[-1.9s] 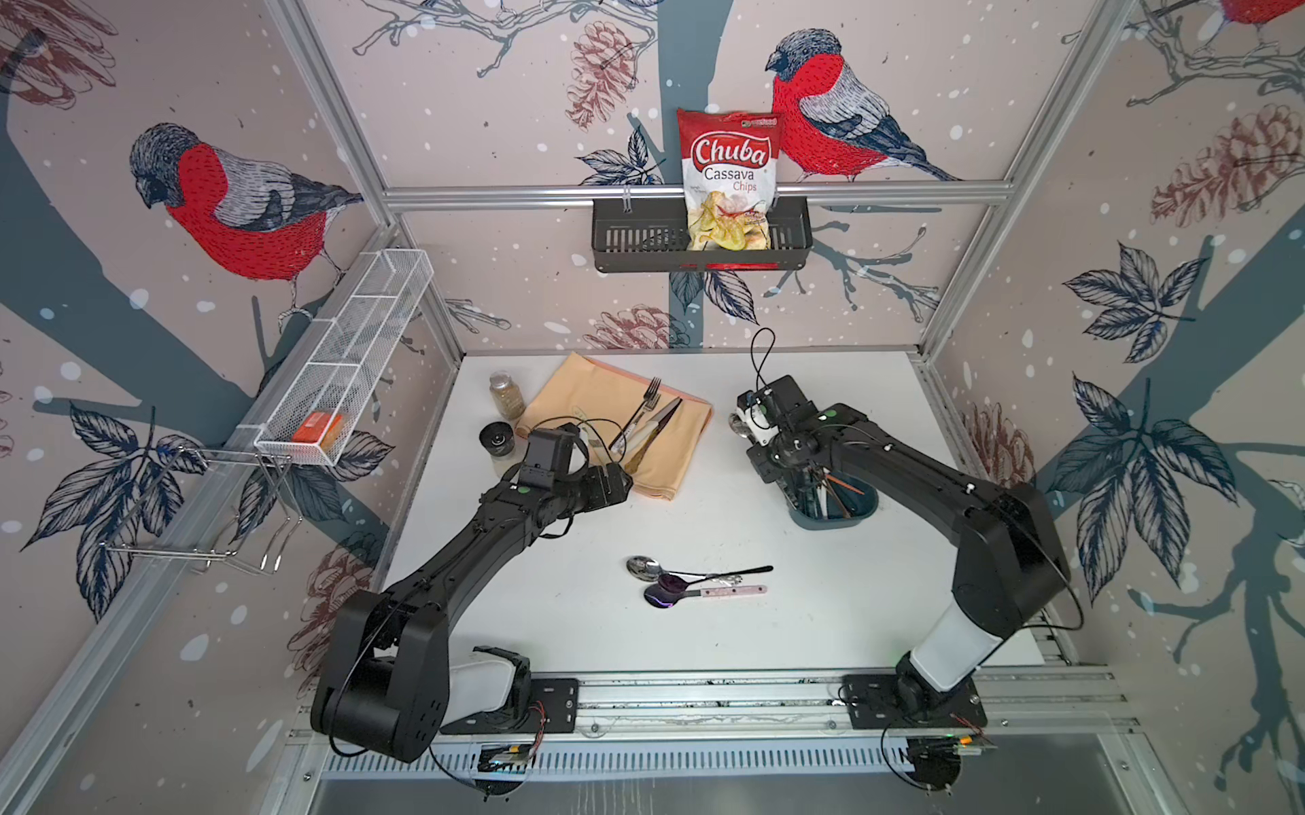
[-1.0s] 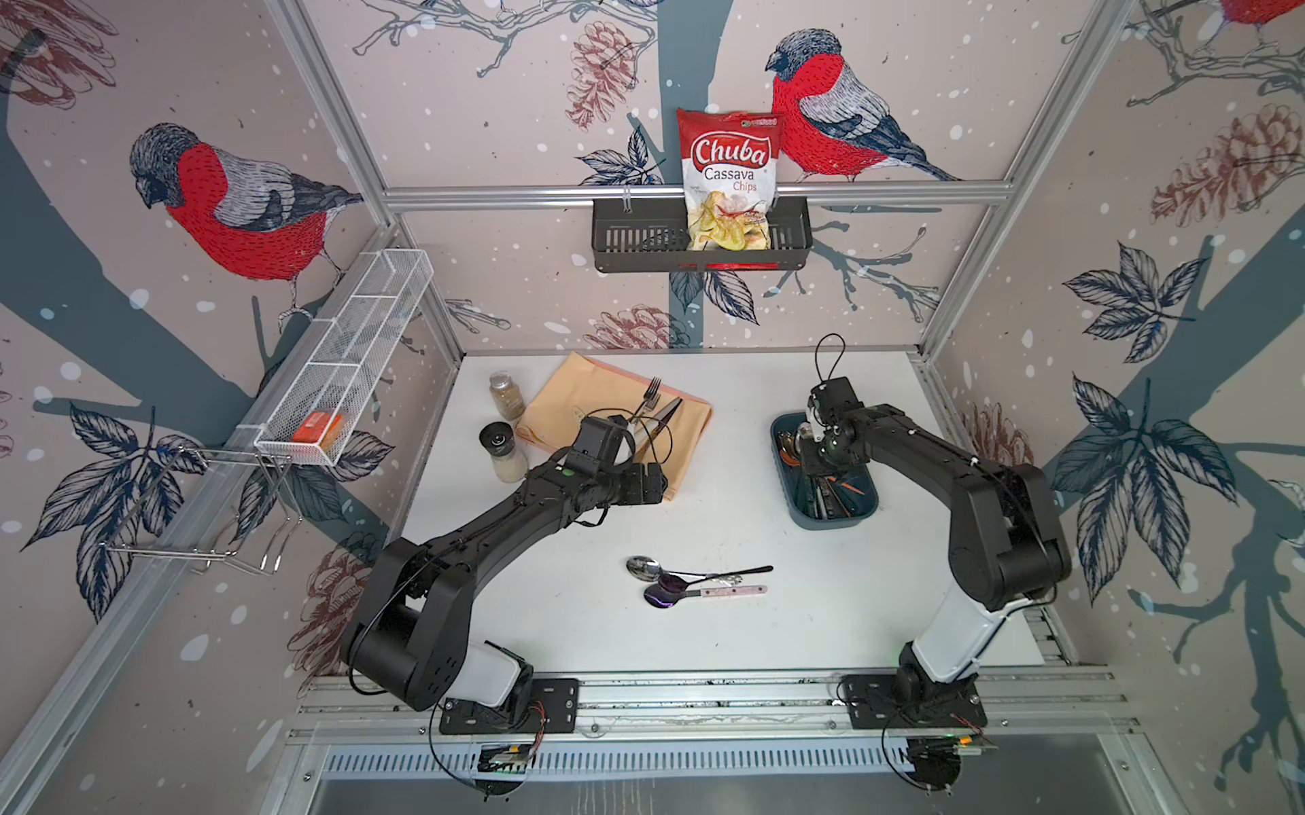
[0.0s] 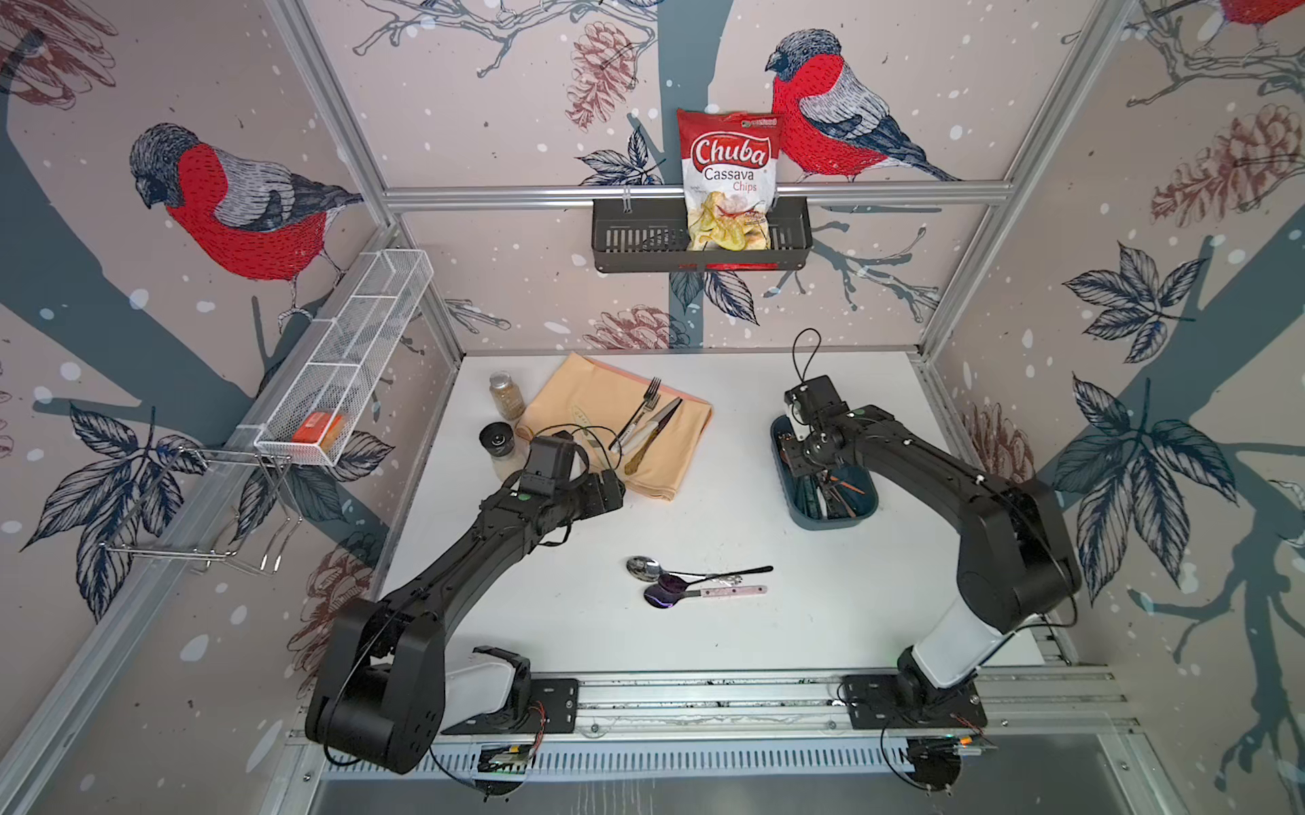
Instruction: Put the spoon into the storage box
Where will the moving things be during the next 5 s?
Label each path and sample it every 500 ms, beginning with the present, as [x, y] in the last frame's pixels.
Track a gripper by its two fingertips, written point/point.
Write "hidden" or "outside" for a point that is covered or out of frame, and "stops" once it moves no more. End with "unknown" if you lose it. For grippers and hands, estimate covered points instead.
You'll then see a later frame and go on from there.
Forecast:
silver spoon: [683, 573] [683, 573] [683, 573] [683, 571] [683, 566] [682, 564] [679, 554] [675, 536] [675, 520] [701, 475] [781, 444]
robot's left gripper: [581, 502]/[623, 489] [550, 536]/[587, 509] [552, 541]/[588, 513] [554, 542]/[590, 515] [556, 543]/[591, 517] [554, 539]/[591, 513] [551, 534]/[587, 508] [549, 525]/[585, 500] [549, 521]/[586, 497] [557, 510]/[594, 489] [603, 493]/[643, 483]
robot's right gripper: [793, 462]/[812, 456] [702, 530]/[714, 511] [684, 565]/[692, 544] [684, 573]/[691, 555] [683, 571]/[689, 555] [678, 567]/[681, 558] [673, 561]/[674, 558] [664, 533]/[665, 531] [667, 512]/[668, 510] [692, 465]/[693, 464] [771, 446]/[773, 445]

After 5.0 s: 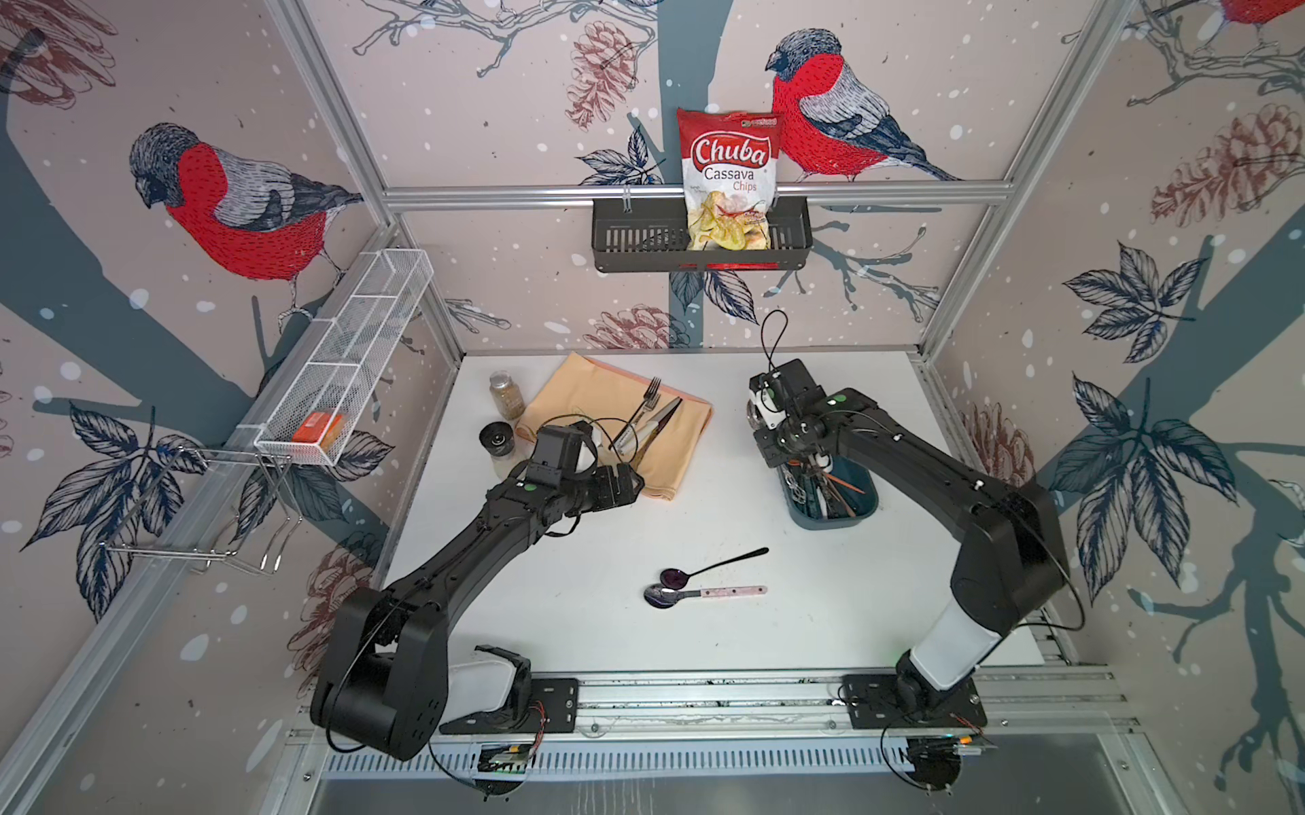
silver spoon: [781, 444] [806, 457] [813, 465] stops
dark purple spoon: [712, 566] [712, 566] [712, 566] [712, 566] [712, 566] [712, 566] [712, 566] [710, 562] [708, 553] [721, 539] [756, 506]
robot's left gripper: [603, 493]/[643, 483] [621, 488]/[662, 481] [619, 487]/[661, 480] [610, 491]/[652, 483] [564, 518]/[602, 494] [561, 540]/[593, 511] [561, 539]/[593, 511] [560, 542]/[593, 513] [560, 539]/[593, 511] [560, 532]/[594, 506] [562, 521]/[596, 497]
robot's right gripper: [771, 446]/[773, 445] [811, 458]/[813, 458] [804, 469]/[806, 469] [800, 470]/[813, 469] [739, 487]/[754, 473] [707, 566]/[718, 542] [711, 578]/[721, 553] [707, 572]/[714, 555] [707, 558]/[710, 554] [710, 553]/[711, 551] [714, 529]/[715, 528]

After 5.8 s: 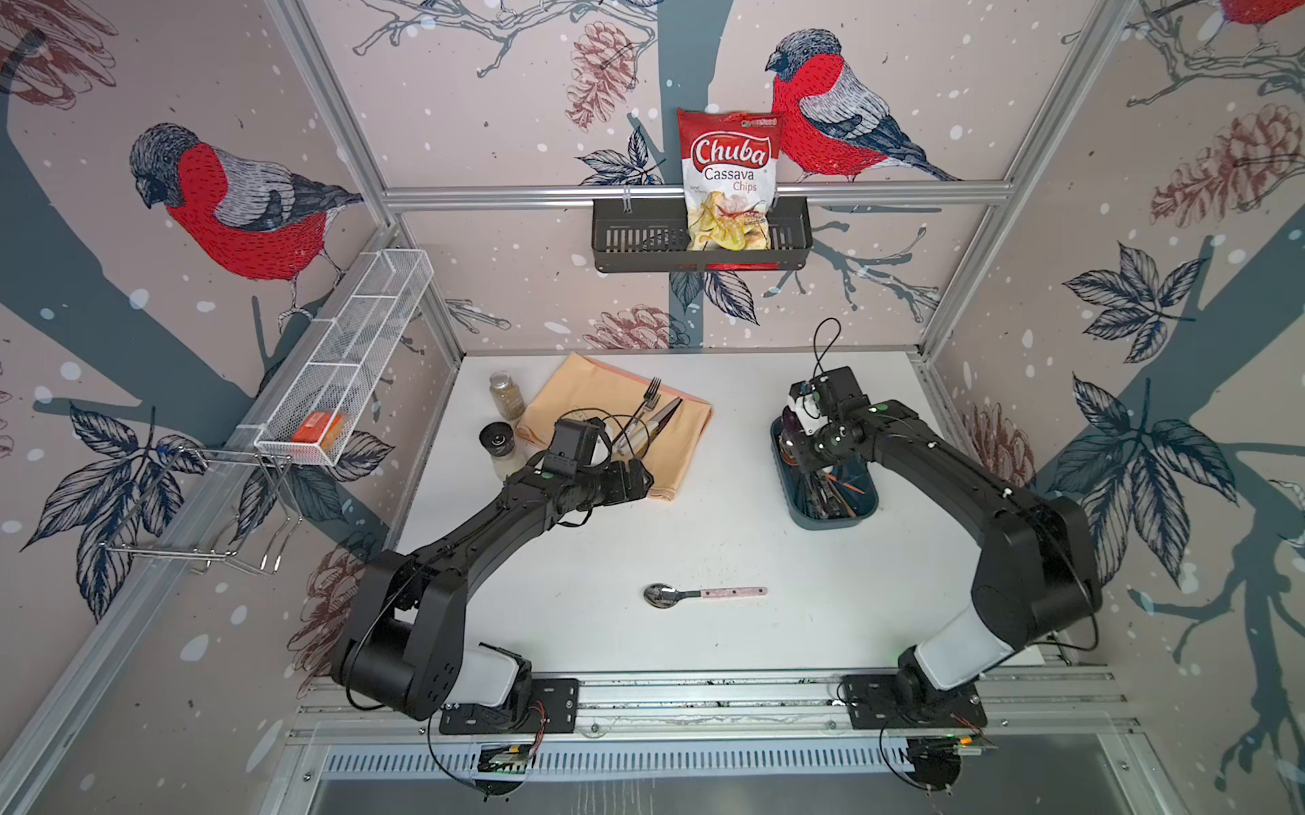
pink-handled spoon: [704, 593] [704, 593] [704, 593] [704, 593] [704, 593] [704, 593] [704, 592] [703, 588] [704, 573] [721, 523] [777, 474]
robot's left gripper: [611, 490]/[651, 480] [614, 487]/[655, 478] [614, 487]/[655, 478] [585, 497]/[625, 480] [555, 537]/[589, 506] [556, 553]/[588, 519] [556, 554]/[588, 521] [553, 550]/[586, 518] [553, 543]/[587, 512] [554, 520]/[588, 494] [588, 488]/[628, 473]
robot's right gripper: [801, 455]/[803, 455] [822, 465]/[824, 465] [814, 470]/[819, 470] [799, 455]/[819, 450] [727, 523]/[746, 498] [712, 592]/[721, 560] [707, 604]/[714, 574] [703, 595]/[708, 577] [699, 582]/[701, 576] [700, 531]/[703, 526] [770, 459]/[775, 457]

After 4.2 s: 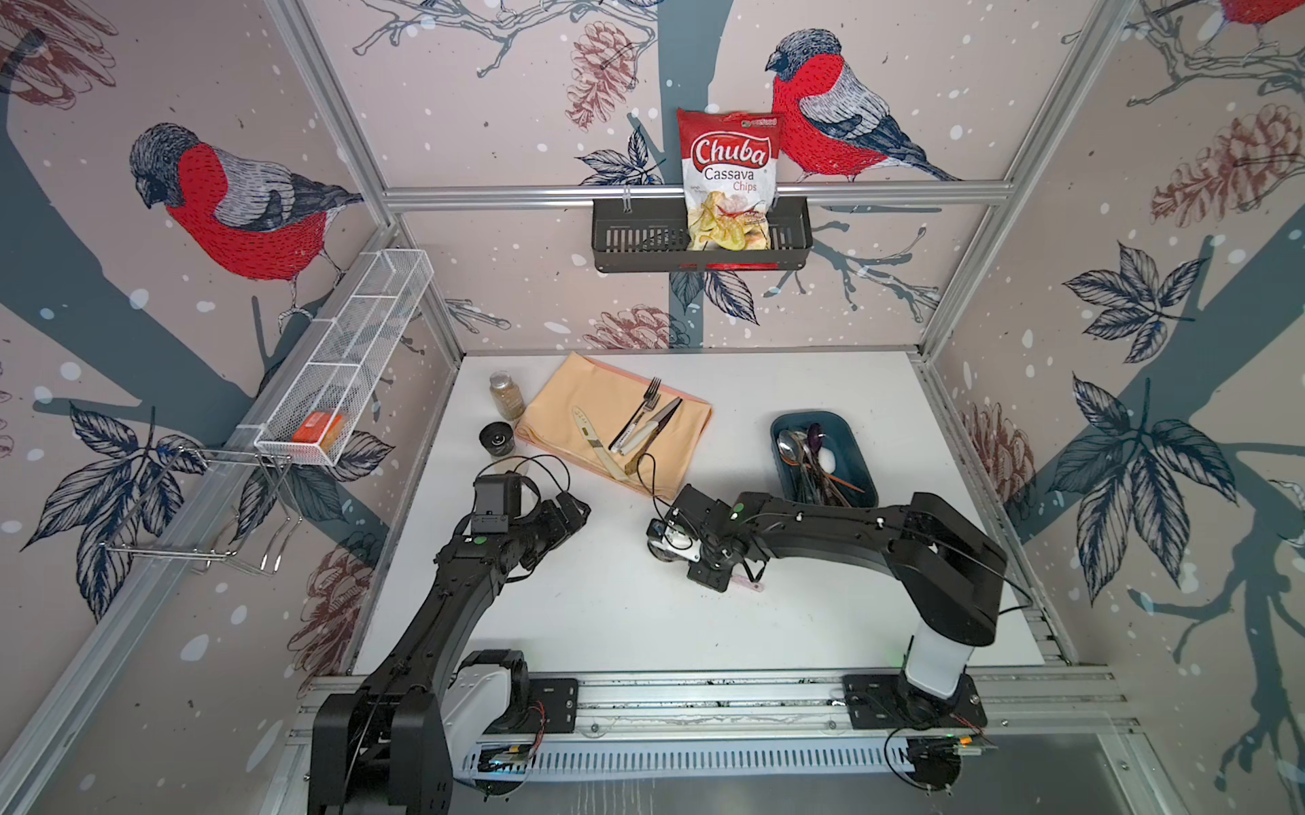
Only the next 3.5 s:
pink-handled spoon: [705, 564] [732, 495] [808, 460] [824, 471] stops
robot's left gripper: [554, 538]/[588, 509] [562, 505]/[599, 483] [599, 479]/[640, 466] [603, 477]/[645, 465] [601, 476]/[643, 466] [565, 467]/[612, 461] [502, 451]/[553, 439] [497, 477]/[546, 468]
robot's right gripper: [701, 569]/[703, 563] [718, 494]/[722, 490] [797, 451]/[802, 449] [821, 468]/[827, 467] [824, 466]/[842, 465] [840, 443]/[891, 445] [874, 463]/[924, 479] [876, 453]/[927, 468]

